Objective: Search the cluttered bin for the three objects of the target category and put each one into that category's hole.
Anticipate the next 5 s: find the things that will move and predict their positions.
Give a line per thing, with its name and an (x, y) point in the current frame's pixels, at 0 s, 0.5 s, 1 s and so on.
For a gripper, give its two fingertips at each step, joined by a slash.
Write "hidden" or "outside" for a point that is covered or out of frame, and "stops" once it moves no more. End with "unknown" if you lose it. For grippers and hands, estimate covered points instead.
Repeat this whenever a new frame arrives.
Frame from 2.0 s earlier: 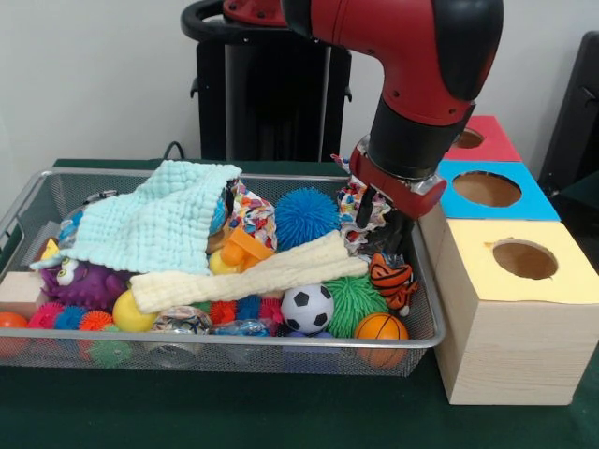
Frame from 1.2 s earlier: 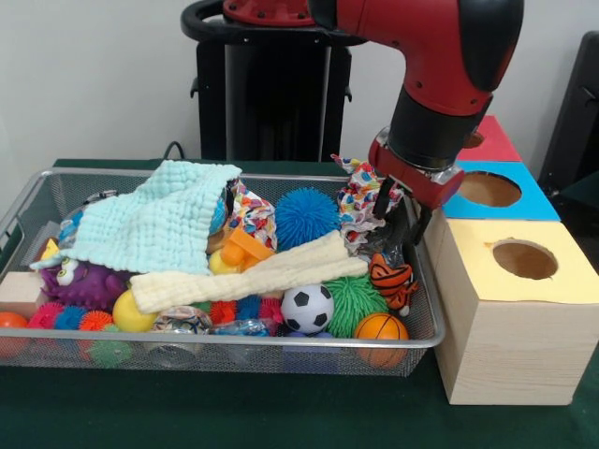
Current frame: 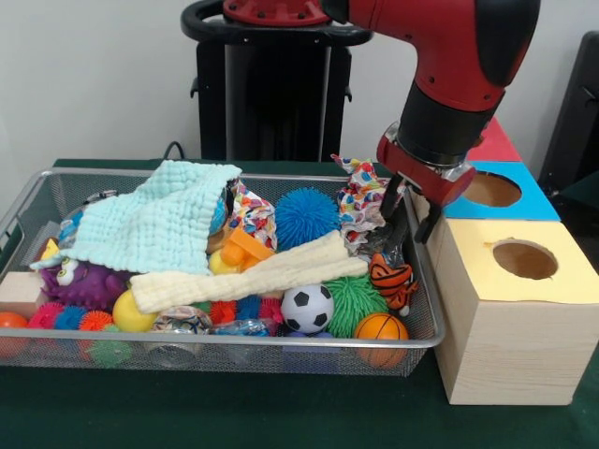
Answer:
gripper: (408, 232)/(381, 213) (409, 232)/(385, 211) (393, 230)/(375, 209) (352, 234)/(339, 213) (342, 247)/(329, 227) (361, 249)/(347, 229) (378, 252)/(362, 232) (374, 264)/(359, 243) (387, 269)/(371, 246) (398, 266)/(380, 243) (405, 264)/(386, 242)

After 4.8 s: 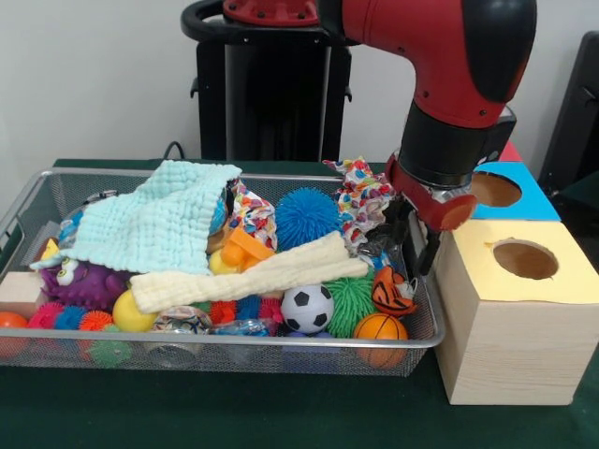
gripper: (411, 262)/(391, 239) (385, 274)/(367, 251) (345, 299)/(327, 274) (361, 300)/(342, 276) (381, 298)/(361, 274) (380, 301)/(360, 277) (384, 304)/(363, 282) (381, 292)/(362, 271) (393, 279)/(373, 259) (393, 281)/(373, 261) (389, 299)/(369, 280)

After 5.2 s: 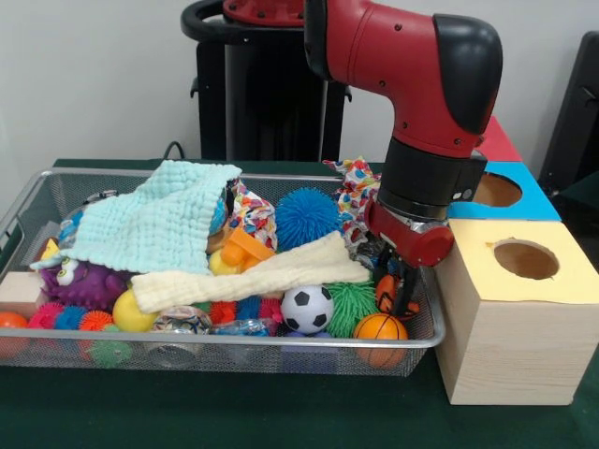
orange striped tiger toy: (396, 297) (396, 296) (401, 269) (417, 219) (443, 167) (461, 160) (437, 165) (380, 179) (334, 191) (332, 203) (383, 292)
large green spiky ball: (352, 305) (353, 304) (364, 297) (388, 265) (406, 216) (420, 226) (414, 234) (356, 247) (313, 260) (309, 271) (321, 306)
blue item in clear plastic wrap: (378, 260) (376, 260) (376, 253) (380, 240) (380, 249) (379, 285) (380, 291) (380, 291) (380, 289) stops
gripper: (390, 305)/(370, 286) (380, 301)/(379, 300) (380, 295)/(379, 294) (402, 229)/(401, 228) (425, 169)/(424, 168) (447, 161)/(446, 160) (430, 164)/(429, 163) (367, 178)/(367, 177) (306, 191)/(306, 190) (313, 202)/(313, 201) (327, 219)/(307, 196)

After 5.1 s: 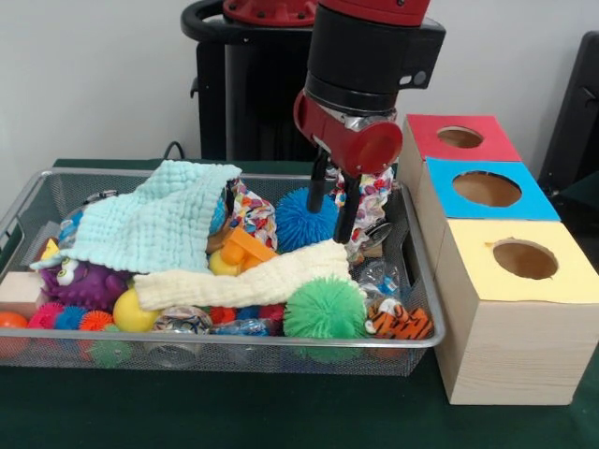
gripper: (328, 226)/(306, 204) (329, 262)/(306, 242) (342, 269)/(318, 249) (408, 250)/(379, 227) (457, 276)/(420, 250) (457, 317)/(420, 291) (424, 301)/(390, 275) (384, 275)/(354, 250) (343, 284)/(317, 260) (340, 290)/(314, 266) (340, 291)/(314, 267)

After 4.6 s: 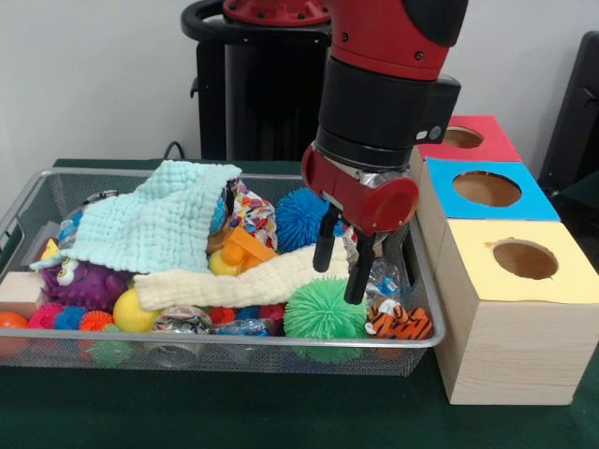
gripper: (340, 290)/(314, 266) (341, 291)/(315, 268) (346, 295)/(319, 272) (369, 294)/(340, 272) (385, 294)/(355, 271) (376, 296)/(348, 274) (381, 308)/(353, 286) (410, 309)/(380, 289) (441, 309)/(409, 289) (418, 310)/(388, 291) (404, 305)/(377, 286)

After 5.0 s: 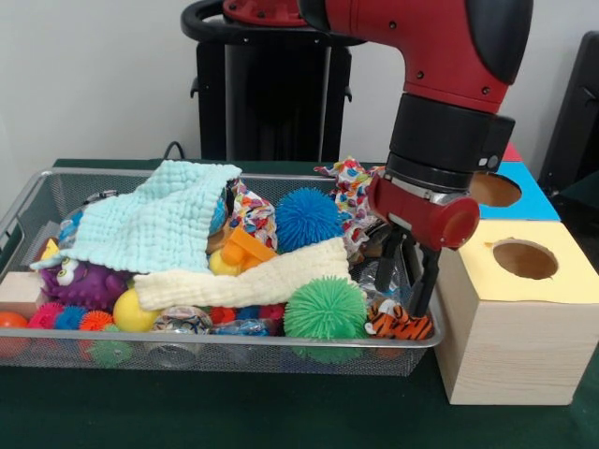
small orange basketball: (387, 333) (387, 333) (387, 333) (387, 333) (386, 330) (385, 322) (384, 313) stops
blue item in clear plastic wrap: (380, 283) (380, 283) (380, 283) (380, 283) (381, 283) (381, 279) (379, 273) (373, 270) stops
gripper: (404, 305)/(377, 286) (404, 305)/(378, 286) (404, 304)/(378, 285) (396, 298)/(372, 278) (393, 303)/(370, 283) (384, 310)/(362, 291) (384, 311)/(363, 291) (377, 303)/(377, 303) (390, 303)/(390, 303) (383, 286)/(383, 286) (381, 272)/(381, 272)

